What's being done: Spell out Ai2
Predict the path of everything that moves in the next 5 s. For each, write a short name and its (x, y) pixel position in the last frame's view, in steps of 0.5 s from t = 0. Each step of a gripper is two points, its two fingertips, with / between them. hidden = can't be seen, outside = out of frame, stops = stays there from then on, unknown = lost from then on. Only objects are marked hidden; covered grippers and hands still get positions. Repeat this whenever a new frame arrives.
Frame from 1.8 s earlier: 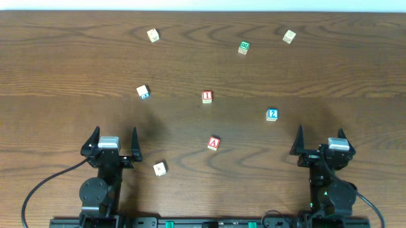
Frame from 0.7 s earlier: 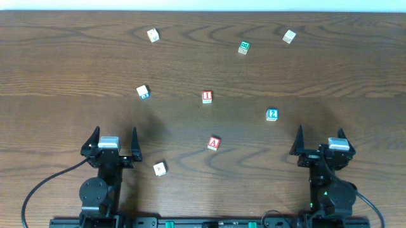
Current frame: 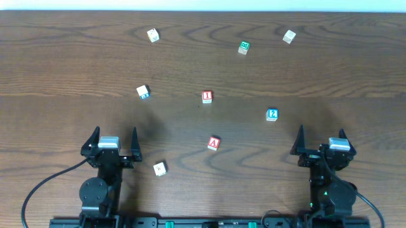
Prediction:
robot's left gripper: (99, 128)/(134, 129) (77, 122)/(116, 118) (19, 84)/(76, 74) outside (105, 48)/(139, 55) (131, 79)/(160, 78) (150, 100)/(174, 90) (131, 71)/(163, 76) (137, 50)/(169, 58) stops
robot's right gripper: (302, 126)/(338, 130) (322, 117)/(364, 124) (379, 70)/outside outside (306, 64)/(343, 69) (290, 86)/(322, 95) (262, 75)/(288, 88) (220, 91)/(252, 89) (211, 95)/(240, 89) (199, 82)/(229, 75) (195, 73)/(223, 69)

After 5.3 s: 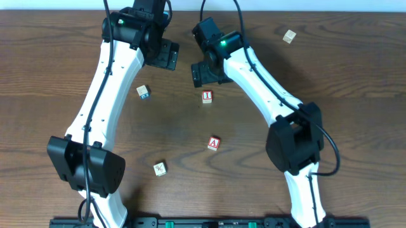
robot's left gripper: (137, 51)/(169, 59) (136, 54)/(168, 62) (136, 54)/(167, 63) (135, 55)/(167, 64) (135, 56)/(166, 65) stops
robot's right gripper: (200, 82)/(229, 78) (193, 85)/(222, 83) (195, 94)/(222, 92) (197, 94)/(218, 93) (199, 93)/(219, 92) (200, 94)/(219, 93) (201, 101)/(213, 100) (202, 100)/(211, 99) (206, 100)/(214, 100) (205, 99)/(218, 100) (199, 99)/(226, 100)

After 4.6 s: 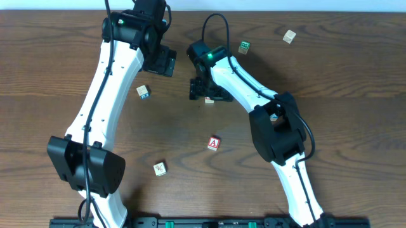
robot's left gripper: (133, 58)/(165, 67) (133, 58)/(165, 67) (129, 62)/(161, 71) (121, 53)/(154, 61) (71, 50)/(111, 51) (85, 51)/(123, 51) (85, 49)/(123, 47) (82, 48)/(121, 47) (81, 48)/(120, 47) (81, 48)/(120, 47) (82, 52)/(120, 51)
robot's right gripper: (199, 98)/(224, 100) (204, 97)/(233, 98) (191, 117)/(223, 114) (204, 115)/(239, 109) (219, 144)/(253, 138) (209, 159)/(238, 156) (204, 150)/(229, 160) (203, 132)/(226, 144) (203, 132)/(226, 145) (205, 137)/(227, 149) (203, 136)/(228, 149)

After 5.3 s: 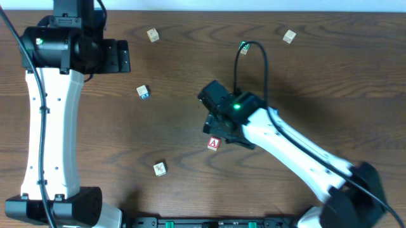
robot's left gripper: (85, 59)/(124, 59) (135, 96)/(167, 103) (185, 124)/(211, 141) (200, 127)/(225, 143) (202, 133)/(224, 148) (205, 135)/(221, 146) (205, 134)/(222, 146) (204, 140)/(221, 151) (210, 142)/(217, 146) (205, 137)/(215, 142) (187, 124)/(197, 126)
robot's right gripper: (215, 128)/(245, 139) (275, 112)/(308, 127) (322, 113)/(356, 130) (321, 110)/(353, 128) (321, 108)/(353, 126) (321, 108)/(353, 126) (321, 108)/(353, 126) (321, 109)/(353, 127) (321, 109)/(353, 127) (320, 109)/(353, 128) (320, 113)/(353, 131)

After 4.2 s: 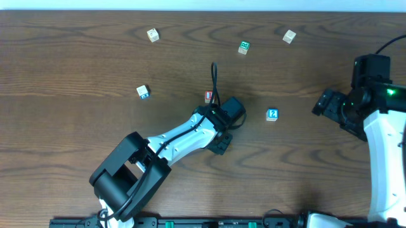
robot's left gripper: (210, 141)/(217, 145) (198, 131)/(208, 135) (183, 116)/(194, 117) (179, 108)/(192, 111) (178, 121)/(195, 119) (182, 123)/(198, 118) (181, 124)/(195, 120) (182, 127)/(190, 125) (184, 123)/(191, 121) (179, 100)/(187, 100) (182, 83)/(189, 84)
robot's right gripper: (320, 109)/(353, 127) (320, 111)/(353, 129) (320, 115)/(352, 132) (318, 118)/(351, 136) stops

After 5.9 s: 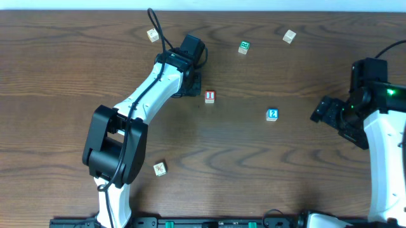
robot's left gripper: (182, 89)/(189, 90) (184, 95)/(191, 95) (185, 95)/(192, 95) (185, 93)/(192, 93) (185, 95)/(192, 95) (184, 97)/(191, 97) (183, 97)/(192, 97) (181, 97)/(195, 97) (179, 94)/(194, 95) (163, 84)/(179, 86) (161, 99)/(176, 100)

